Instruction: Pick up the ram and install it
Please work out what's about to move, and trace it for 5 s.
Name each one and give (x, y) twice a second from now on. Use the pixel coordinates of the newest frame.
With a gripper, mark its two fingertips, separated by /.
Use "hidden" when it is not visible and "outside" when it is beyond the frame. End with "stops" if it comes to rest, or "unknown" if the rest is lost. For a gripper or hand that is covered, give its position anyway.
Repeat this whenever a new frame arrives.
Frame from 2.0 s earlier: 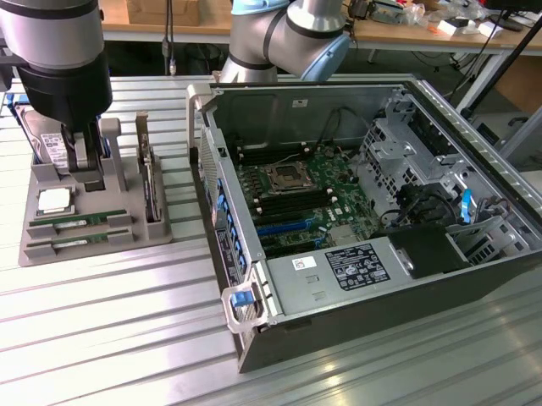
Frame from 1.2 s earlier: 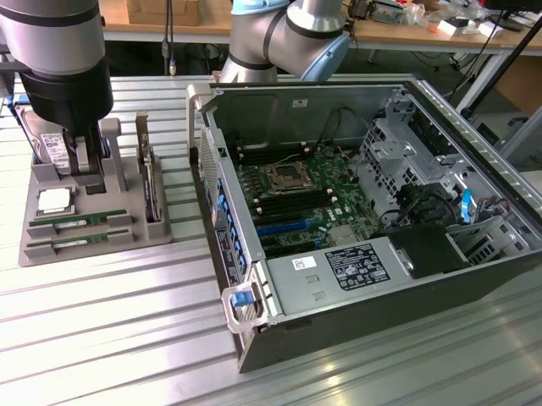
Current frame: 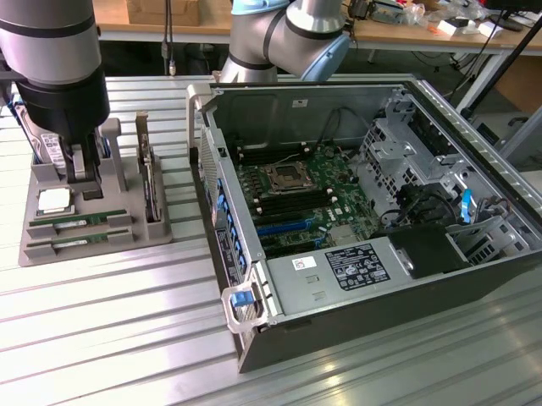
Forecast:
gripper: (92, 183)/(93, 195) (90, 185)/(92, 197) (89, 188)/(90, 200) (89, 195)/(91, 206) (90, 200)/(91, 212) (89, 204)/(91, 216) (90, 208)/(91, 221) (90, 211)/(91, 223) (90, 213)/(91, 225) (91, 216)/(92, 228) (90, 218)/(92, 230)

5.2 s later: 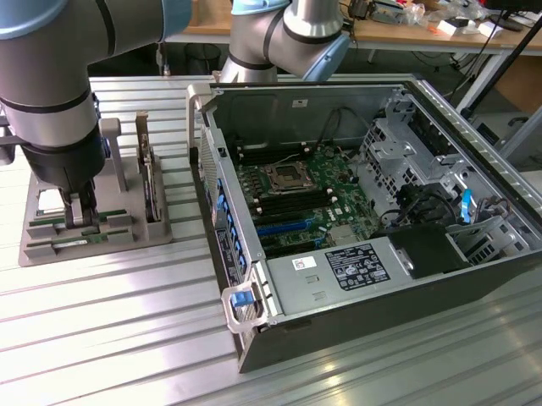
gripper: (89, 219)/(90, 230) (86, 221)/(87, 233) (85, 224)/(86, 236) (83, 226)/(84, 238) (82, 227)/(83, 239) (80, 229)/(80, 241) (80, 230)/(80, 241) (80, 235)/(80, 236) stops

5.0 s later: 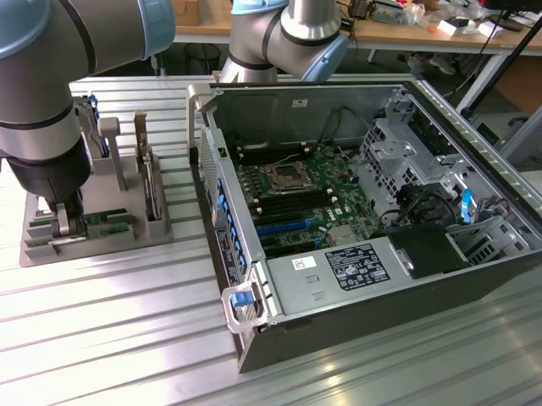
green RAM stick: (76, 235) (75, 234) (74, 232) (73, 229) (72, 227) (70, 224) (68, 221) (67, 218) (65, 215) (63, 211) (61, 207)
gripper: (78, 231)/(78, 232) (77, 229)/(77, 230) (76, 226)/(76, 228) (75, 224)/(75, 225) (74, 221)/(74, 223) (72, 218)/(72, 220) (71, 215)/(71, 217) (69, 212)/(69, 213) (68, 208)/(68, 209) (66, 206)/(66, 207) (65, 202)/(65, 203)

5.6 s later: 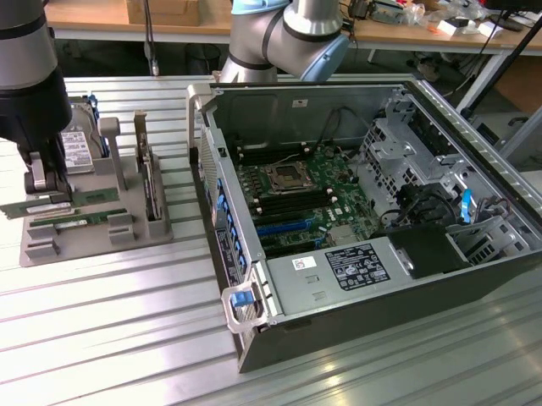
green RAM stick: (59, 203) (56, 196) (52, 190) (48, 184) (45, 176) (40, 167) (36, 157) (40, 156) (49, 155) (64, 154) (80, 152)
gripper: (62, 197)/(62, 198) (59, 190)/(59, 191) (56, 183)/(56, 185) (52, 176)/(52, 177) (49, 168)/(49, 169) (45, 159)/(45, 161) (40, 148)/(40, 150) (39, 146)/(39, 148) (50, 146)/(50, 147) (60, 145)/(60, 146) (75, 144)/(75, 146)

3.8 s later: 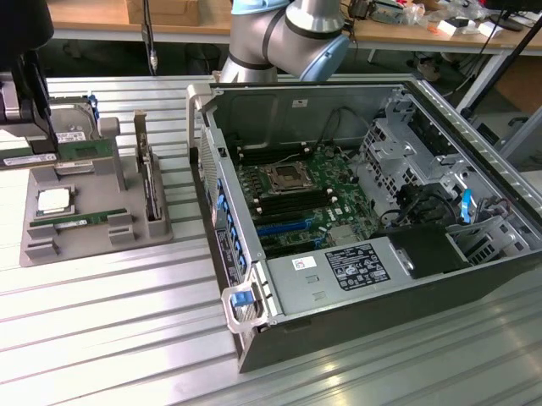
green RAM stick: (42, 156) (58, 154) (74, 153) (89, 152) (105, 150) (121, 149) (137, 148) (153, 147) (167, 146) (182, 145) (196, 144)
gripper: (44, 146)/(44, 147) (55, 145)/(55, 147) (68, 145)/(68, 146) (91, 143)/(91, 145) (106, 142)/(107, 143) (121, 141)/(122, 142) (140, 140)/(141, 141) (156, 139)/(157, 140) (169, 138)/(170, 139) (185, 137)/(185, 138) (198, 136)/(199, 137)

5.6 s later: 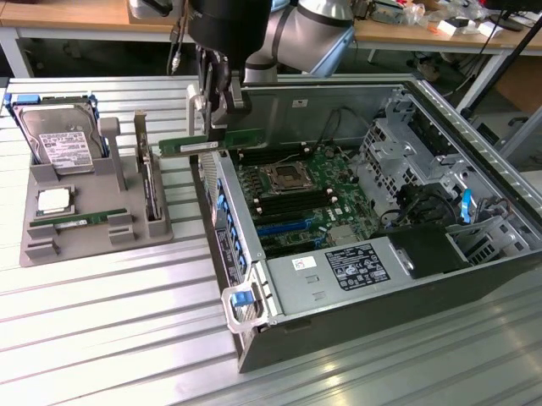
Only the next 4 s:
green RAM stick: (213, 142) (221, 142) (230, 141) (239, 140) (247, 140) (256, 139) (267, 138) (277, 138) (288, 137)
gripper: (213, 135)/(213, 136) (220, 134)/(220, 136) (231, 134)/(231, 135) (241, 133)/(241, 134) (247, 133)/(247, 134) (254, 132)/(254, 133) (267, 132)/(268, 133) (279, 131)/(280, 132) (291, 130)/(291, 131)

